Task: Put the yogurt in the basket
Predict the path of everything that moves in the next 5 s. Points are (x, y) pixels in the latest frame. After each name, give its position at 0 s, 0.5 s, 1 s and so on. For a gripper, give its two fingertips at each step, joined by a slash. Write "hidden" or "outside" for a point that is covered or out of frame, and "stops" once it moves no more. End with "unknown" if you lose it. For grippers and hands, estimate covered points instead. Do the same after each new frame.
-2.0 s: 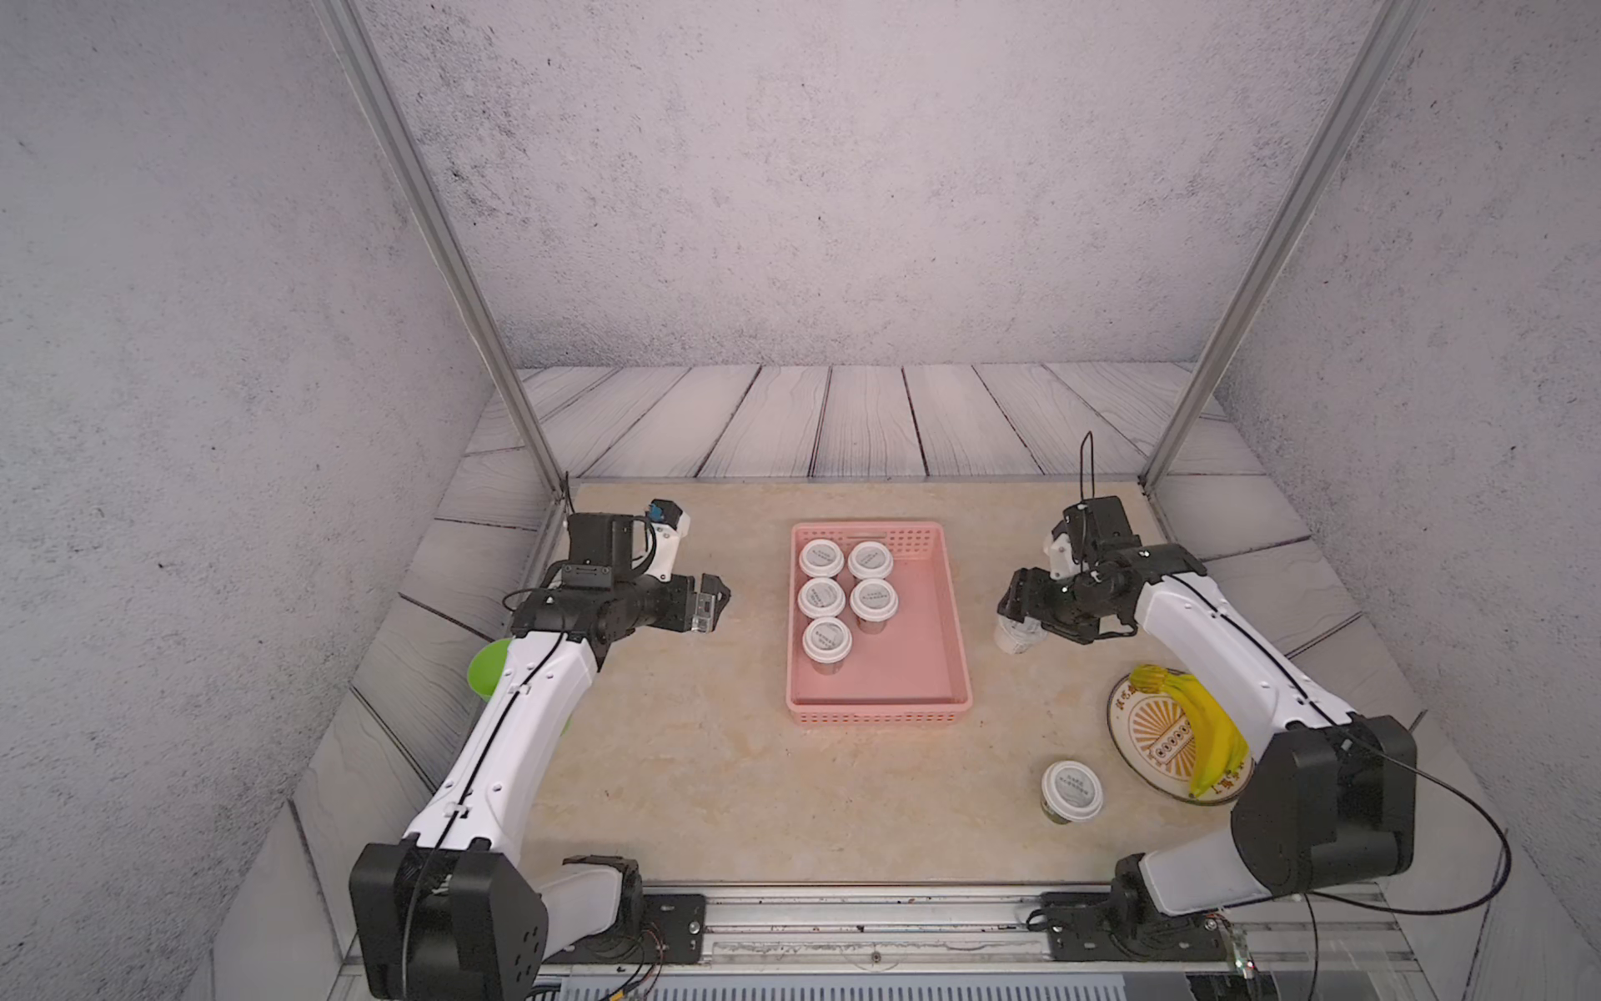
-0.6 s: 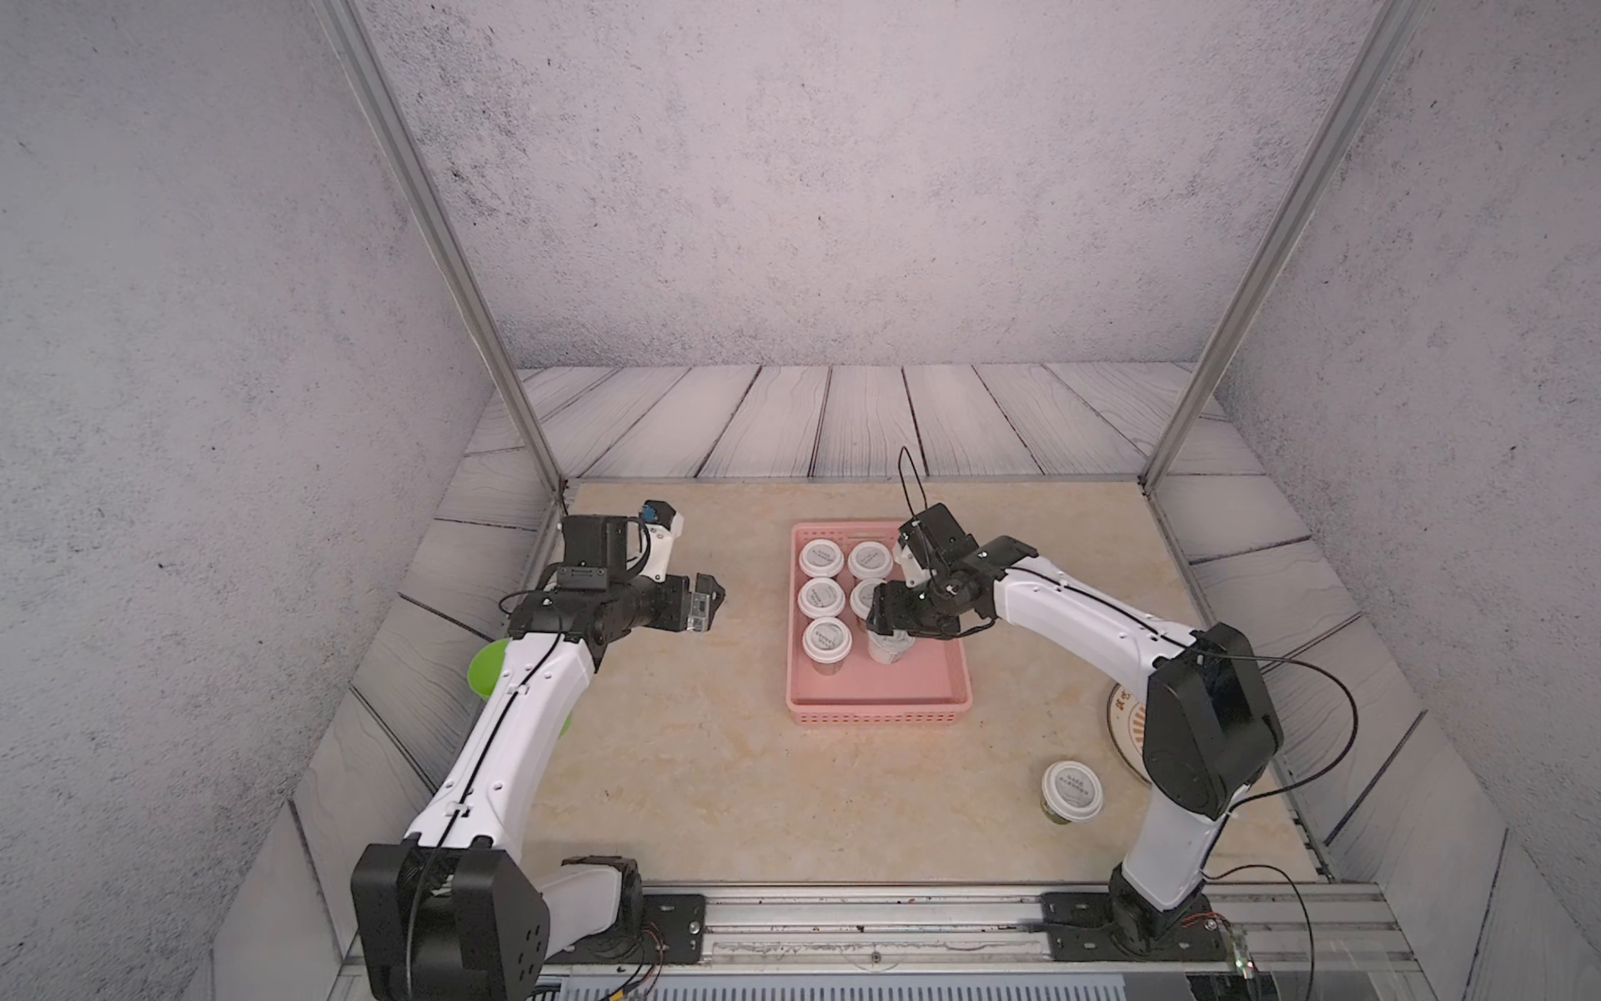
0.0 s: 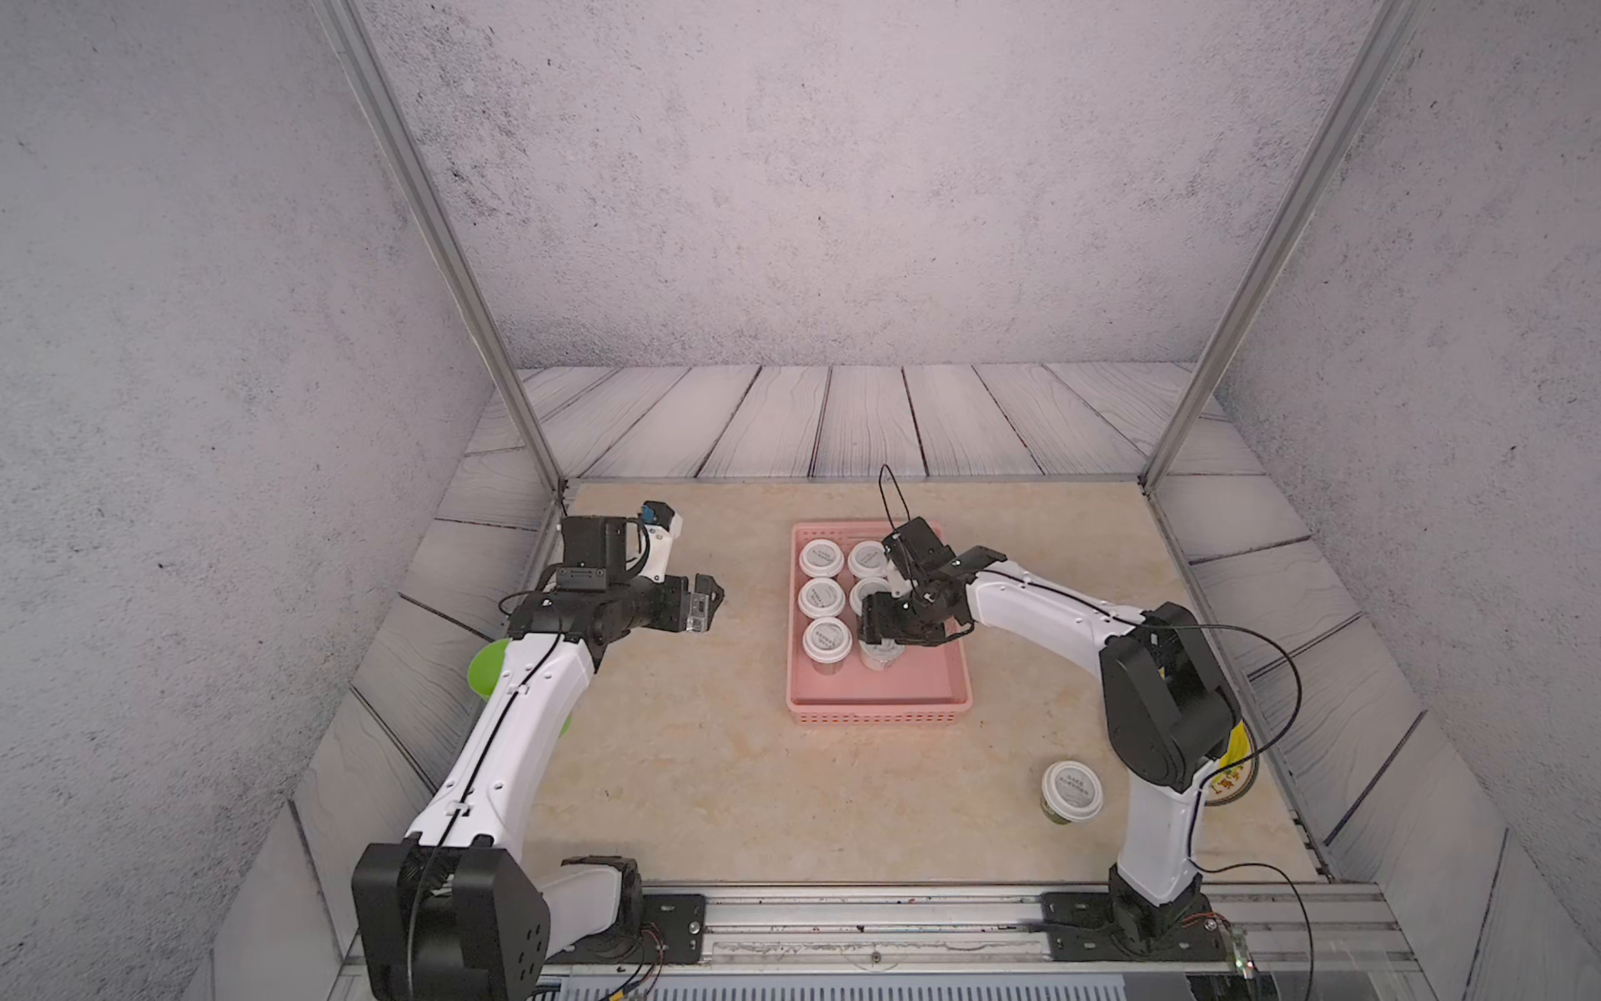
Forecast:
right gripper: (861, 636)/(903, 643) (858, 636)/(901, 643) (858, 638)/(901, 646) (861, 643)/(903, 651) (863, 641)/(905, 649) (861, 643)/(904, 650) (861, 643)/(905, 651) (884, 641)/(937, 649) (931, 661)/(990, 673) (982, 714)/(1045, 729) (1033, 766)/(1101, 786)

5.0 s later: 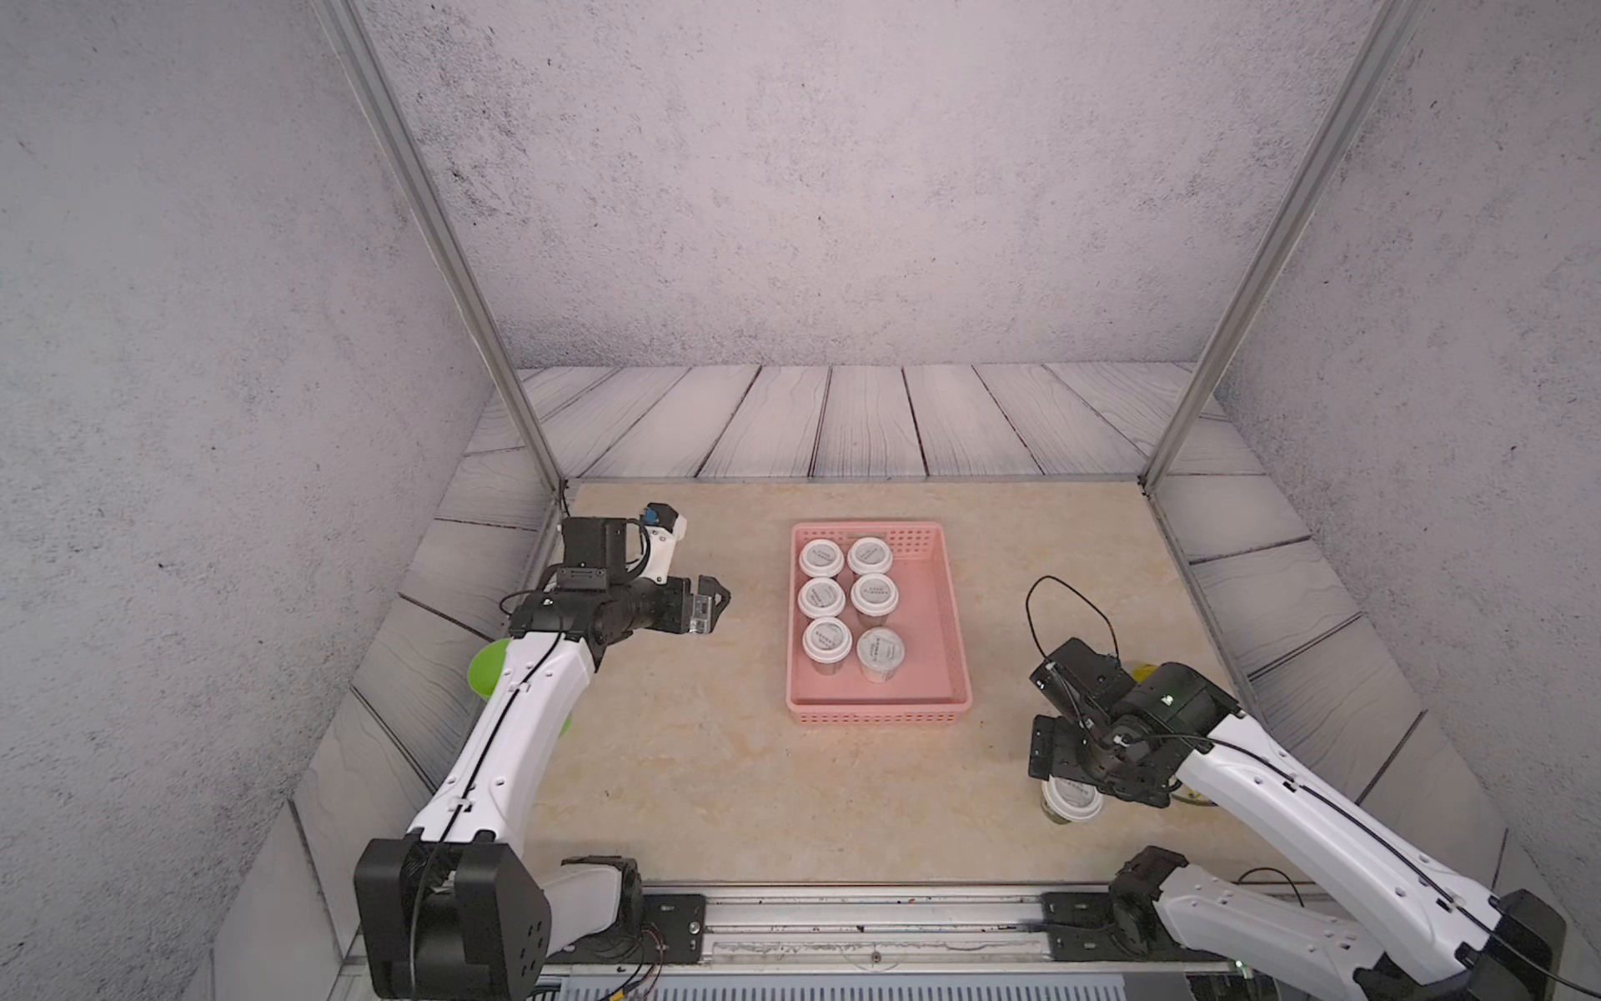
white-lidded yogurt cup: (1068, 793) (1068, 793) (1068, 793) (1068, 793) (1066, 793) (1065, 790) (1063, 788) (1061, 768) (1048, 703) (1002, 660) (955, 653)
right gripper: (1033, 766)/(1101, 786) (1036, 776)/(1098, 801) (1038, 776)/(1096, 806) (1040, 776)/(1095, 806) (1038, 776)/(1093, 803) (1038, 775)/(1090, 800) (1036, 771)/(1088, 798) (1036, 756)/(1088, 778) (1023, 691)/(1076, 708) (980, 648)/(1029, 664) (937, 638)/(984, 651)

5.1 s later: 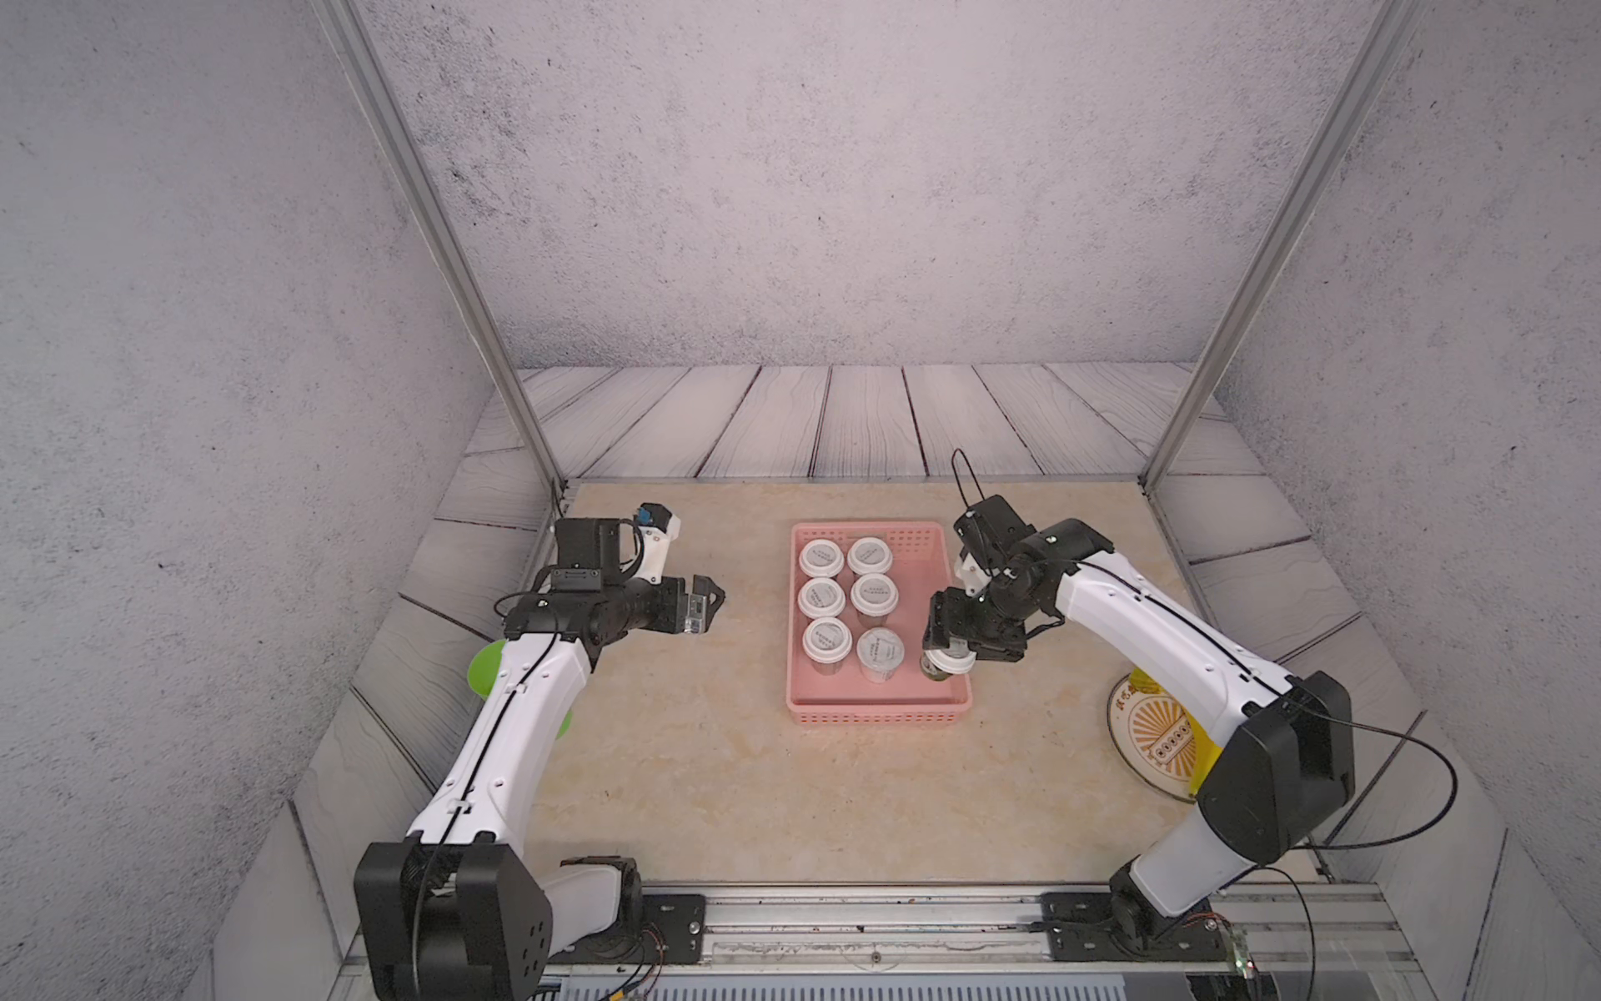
left gripper: (718, 596)/(708, 623) (718, 596)/(705, 623) (718, 596)/(705, 623) (718, 596)/(705, 623) (718, 596)/(705, 623) (718, 596)/(705, 623) (715, 598)/(705, 626) (705, 600)/(693, 628) (702, 606)/(679, 632) (699, 624)/(657, 639) (690, 638)/(637, 645)
right gripper: (928, 641)/(976, 653) (913, 643)/(961, 653) (906, 656)/(953, 663) (901, 658)/(951, 666) (896, 661)/(948, 668) (898, 656)/(954, 664) (910, 628)/(968, 633) (950, 609)/(1008, 608) (1001, 612)/(1059, 610) (1032, 628)/(1090, 625) (1044, 641)/(1102, 642)

